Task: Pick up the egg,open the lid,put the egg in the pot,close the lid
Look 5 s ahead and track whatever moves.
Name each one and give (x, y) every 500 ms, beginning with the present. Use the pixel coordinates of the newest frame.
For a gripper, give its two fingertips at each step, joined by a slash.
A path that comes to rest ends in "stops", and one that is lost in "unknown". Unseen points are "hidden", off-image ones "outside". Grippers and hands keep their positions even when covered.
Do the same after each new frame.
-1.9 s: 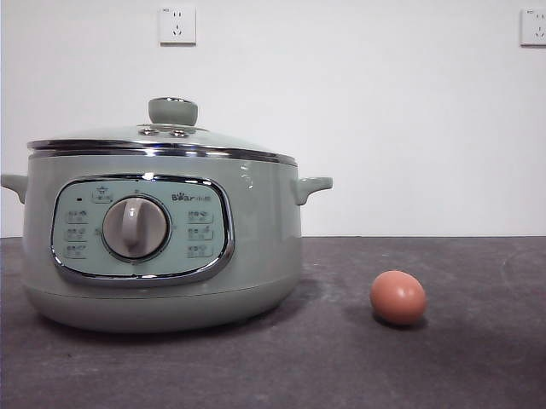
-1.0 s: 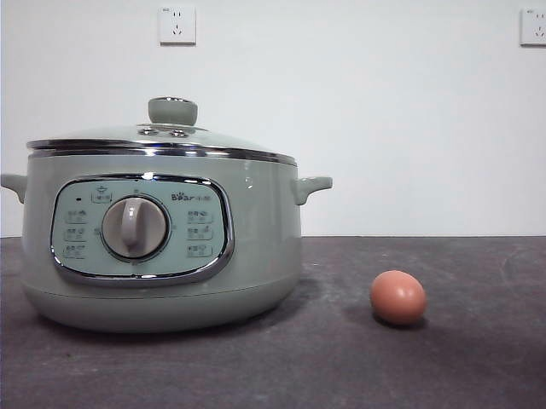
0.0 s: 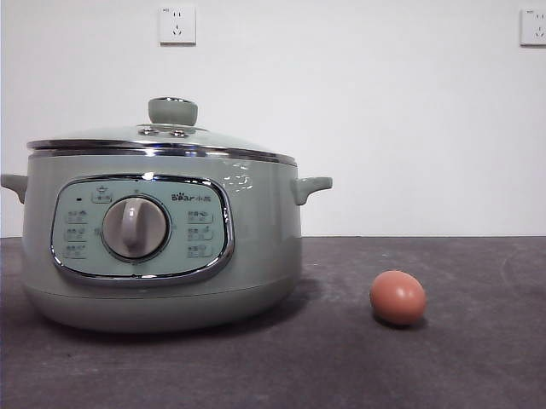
brown egg: (398, 297) (398, 297) (398, 297) (398, 297) (393, 297) (430, 216) (460, 144) (465, 129) (446, 119) (326, 52) (204, 70)
glass pot lid with knob: (163, 135) (163, 135) (163, 135) (163, 135) (163, 135) (163, 135) (163, 135) (163, 135) (159, 132) (98, 20) hidden
left gripper: outside outside outside outside outside outside (142, 88)/(183, 69) (148, 115)/(197, 106) (146, 117)/(196, 112) outside outside
right gripper: outside (502, 32)/(530, 55) (409, 111)/(485, 137) (362, 254)/(439, 264) (363, 305)/(420, 303) (396, 222)/(458, 219) (426, 149)/(491, 148) (431, 134)/(497, 133) (412, 122)/(476, 124) (298, 46)/(350, 68) (175, 86)/(220, 107)

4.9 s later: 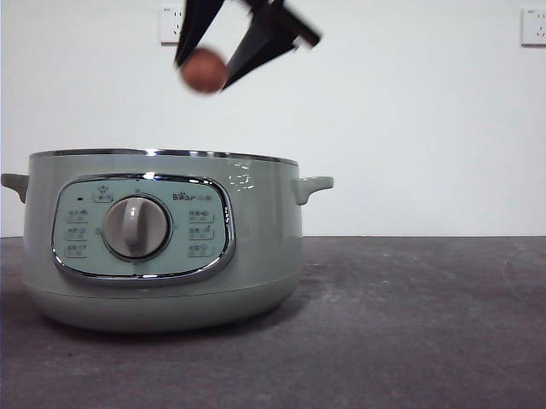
glass pot lid with knob: hidden hidden hidden (68, 2) (111, 52) (160, 105) (171, 127) (167, 135) stops
left gripper: outside outside outside outside (129, 50)/(178, 52) (149, 77)/(199, 76) (159, 109)/(208, 105) (154, 120)/(204, 116) (152, 123)/(202, 118) (119, 5)/(162, 0) outside
right gripper: (177, 65)/(223, 88) (163, 169)/(212, 184) (150, 210)/(208, 221) (202, 88)/(264, 107) outside outside outside outside outside outside outside

